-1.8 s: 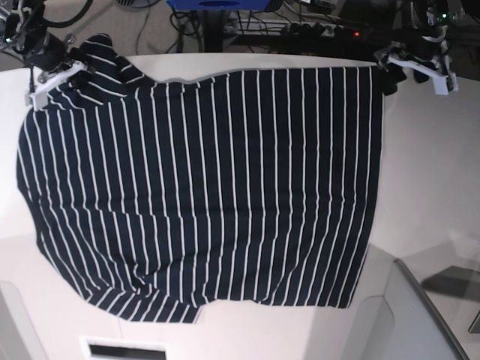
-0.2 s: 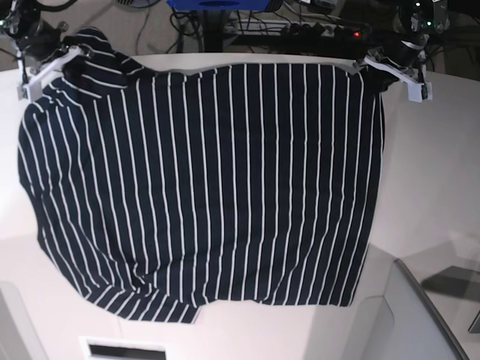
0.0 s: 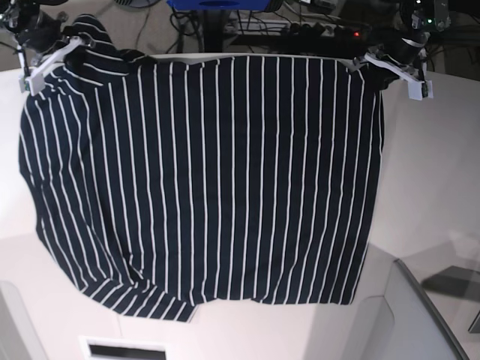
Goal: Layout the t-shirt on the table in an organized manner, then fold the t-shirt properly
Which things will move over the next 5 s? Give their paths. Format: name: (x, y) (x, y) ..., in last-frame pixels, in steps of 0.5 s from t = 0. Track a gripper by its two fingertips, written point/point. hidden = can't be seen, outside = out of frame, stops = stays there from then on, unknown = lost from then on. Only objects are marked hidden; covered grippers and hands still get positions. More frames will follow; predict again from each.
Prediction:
navy striped t-shirt: (203, 177) (209, 173) (214, 169) (216, 179) (218, 189) (214, 204) (214, 210) stops
robot's left gripper: (372, 86)/(371, 87) (403, 91)/(402, 91) (414, 87)/(412, 87) (417, 87)/(416, 87) (430, 115)/(429, 115) (409, 151)/(408, 151) (403, 159)/(402, 160) (393, 166)/(392, 167) (397, 165)/(396, 166) (396, 166)/(395, 166) (423, 172)/(385, 184)
robot's right gripper: (86, 66)/(84, 66) (88, 66)/(87, 66) (90, 67)/(88, 67) (83, 73)/(82, 73) (81, 117)/(79, 117) (81, 160)/(79, 160) (93, 187)/(91, 187) (95, 196)/(94, 196) (114, 205)/(112, 205) (104, 211)/(103, 211) (102, 233)/(80, 229)

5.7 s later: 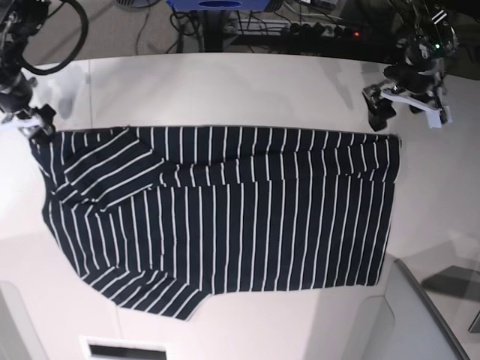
robot's left gripper: (411, 110)/(376, 126) (409, 121)/(398, 128) (409, 132)/(389, 144) (399, 139)/(380, 151) (397, 147)/(379, 159) (381, 156)/(374, 160) (375, 184)/(375, 184) (369, 201)/(365, 204) (407, 213)/(376, 234) (418, 117)/(409, 130) (397, 139)/(382, 159)
robot's right gripper: (51, 149)/(38, 136) (59, 136)/(44, 124) (67, 139)/(52, 129) (67, 140)/(52, 129) (67, 140)/(52, 129) (67, 140)/(52, 129) (71, 133)/(56, 122) (71, 135)/(56, 124) (67, 135)/(52, 124) (66, 123)/(52, 110) (66, 120)/(52, 108)

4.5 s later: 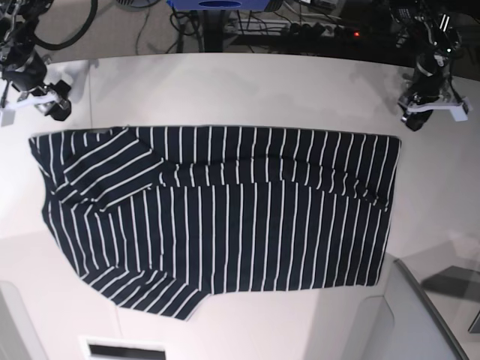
navy striped t-shirt: (216, 212) (216, 212) (216, 212) (216, 212) (216, 212) (216, 212) (217, 215) (220, 234) (223, 243) (224, 210) (225, 184)
robot's left gripper: (418, 117)/(409, 130) (397, 139)/(382, 159) (378, 153)/(370, 162) (372, 156)/(372, 156) (374, 156)/(374, 156) (375, 156)/(374, 156) (381, 159)/(380, 159) (396, 199)/(396, 199) (405, 209)/(404, 209) (398, 150)/(397, 150) (395, 122)/(394, 123)
robot's right gripper: (66, 123)/(52, 110) (66, 120)/(52, 108) (80, 116)/(68, 105) (63, 142)/(52, 123) (56, 163)/(48, 141) (51, 150)/(51, 149) (34, 166)/(34, 165) (36, 211)/(35, 210) (28, 228)/(28, 227) (36, 172)/(36, 171) (45, 138)/(45, 137)

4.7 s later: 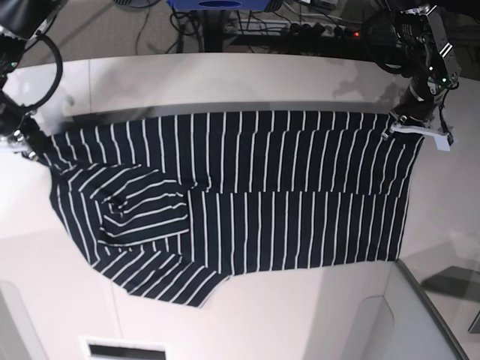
navy striped t-shirt: (225, 196) (225, 177) (227, 162) (227, 155) (228, 154) (228, 154) (228, 154) (228, 154) (228, 154) (230, 155) (234, 154)
robot's left gripper: (399, 138)/(399, 139) (396, 114)/(396, 115) (399, 97)/(399, 97) (399, 93)/(399, 94) (411, 87)/(393, 100) (475, 92)/(455, 116) (469, 132)/(459, 140) (463, 137)/(462, 137) (460, 130)/(460, 130) stops
robot's right gripper: (43, 156)/(43, 155) (46, 124)/(46, 123) (48, 107)/(48, 106) (49, 95)/(49, 94) (47, 99)/(38, 79) outside (39, 217)/(22, 203) (75, 227)/(58, 215) (85, 217)/(75, 212) (99, 226)/(98, 226) (102, 208)/(101, 208)

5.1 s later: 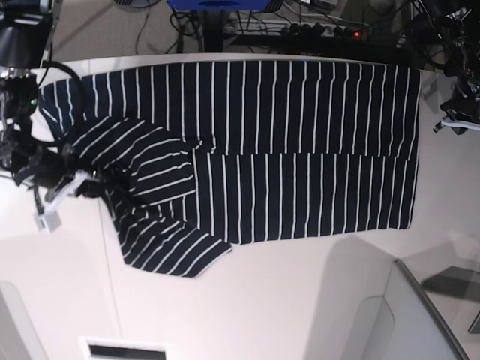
robot's right gripper: (106, 197)/(105, 197) (118, 167)/(117, 167) (112, 185)/(91, 183) (97, 232)/(77, 225) (98, 219)/(78, 213) (89, 212)/(88, 211) (96, 206)/(95, 206) (120, 158)/(119, 157) (101, 199)/(81, 195) (110, 182)/(93, 177) (112, 175)/(99, 171)

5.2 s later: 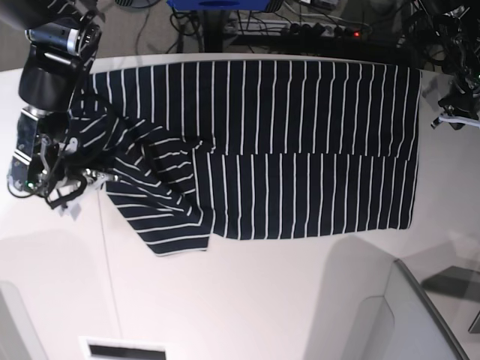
robot's left gripper: (453, 125)/(453, 125) (453, 125)/(453, 125) (454, 126)/(453, 126) (463, 140)/(463, 140) (455, 163)/(441, 169) (429, 178)/(407, 186) (414, 180)/(413, 181) (408, 176)/(407, 176) (406, 158)/(405, 158) (423, 134)/(396, 135) (439, 157)/(415, 169)
robot's right gripper: (114, 172)/(100, 168) (123, 179)/(103, 172) (115, 175)/(115, 175) (105, 201)/(105, 201) (107, 206)/(106, 205) (106, 205)/(106, 205) (107, 201)/(106, 201) stops

